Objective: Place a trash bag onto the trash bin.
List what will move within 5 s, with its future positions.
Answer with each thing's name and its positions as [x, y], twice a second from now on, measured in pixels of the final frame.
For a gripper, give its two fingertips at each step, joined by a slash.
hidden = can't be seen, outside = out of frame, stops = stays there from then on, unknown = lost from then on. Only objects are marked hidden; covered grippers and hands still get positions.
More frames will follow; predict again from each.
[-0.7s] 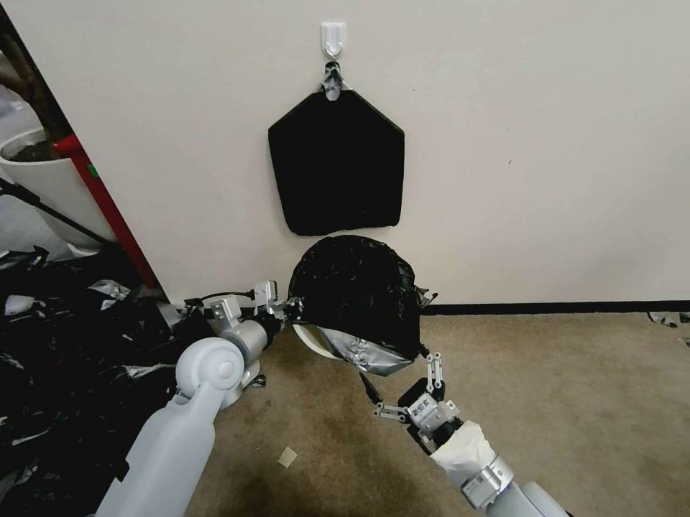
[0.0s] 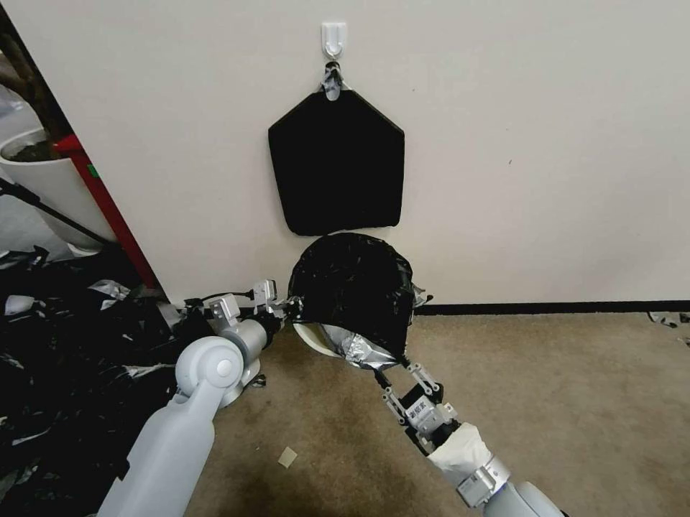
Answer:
black trash bag: [353, 298] [357, 307] [364, 311] [369, 307] [370, 310] [374, 318] [378, 327] [383, 335] [390, 340] [400, 347] [405, 354]
round trash bin: [353, 303] [357, 307] [362, 310] [368, 308] [369, 311] [374, 320] [378, 329] [383, 336] [390, 341] [399, 348] [404, 355]
robot's left gripper: [308, 293]/[309, 293] [310, 294]/[311, 293] [319, 300]/[320, 299] [326, 305]/[327, 305] [319, 297]/[320, 297] [320, 305]/[321, 304] [328, 313]/[329, 313] [332, 314]/[333, 315] [343, 320]/[344, 320] [346, 321]/[347, 321] [350, 324]/[351, 324]
robot's right gripper: [388, 347]/[371, 363] [373, 365]/[373, 365] [366, 378]/[366, 378] [408, 344]/[408, 344] [389, 389]/[386, 410] [382, 342]/[364, 384] [380, 318]/[373, 317] [394, 331]/[394, 331] [376, 340]/[376, 340] [394, 331]/[394, 331] [404, 326]/[404, 326]

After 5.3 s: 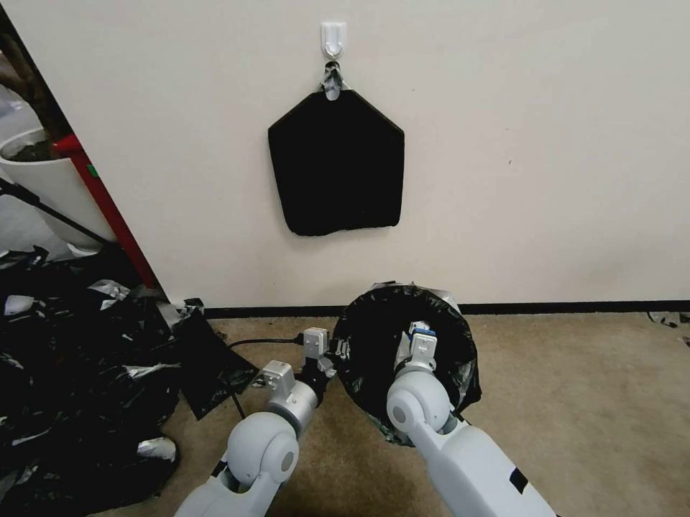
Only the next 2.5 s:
black trash bag: [406, 359] [397, 354] [364, 379] [350, 399] [356, 393] [355, 394]
round trash bin: [405, 359] [396, 355] [364, 380] [350, 400] [356, 396] [355, 396]
robot's left gripper: [352, 326]/[354, 326] [345, 328]/[346, 328] [319, 363]/[320, 363] [298, 389]/[301, 388] [276, 361]/[304, 355] [224, 270]/[272, 272]
robot's right gripper: [409, 326]/[409, 326] [389, 343]/[377, 343] [410, 277]/[365, 294] [414, 284]/[362, 300] [452, 282]/[401, 287] [520, 288]/[462, 288]

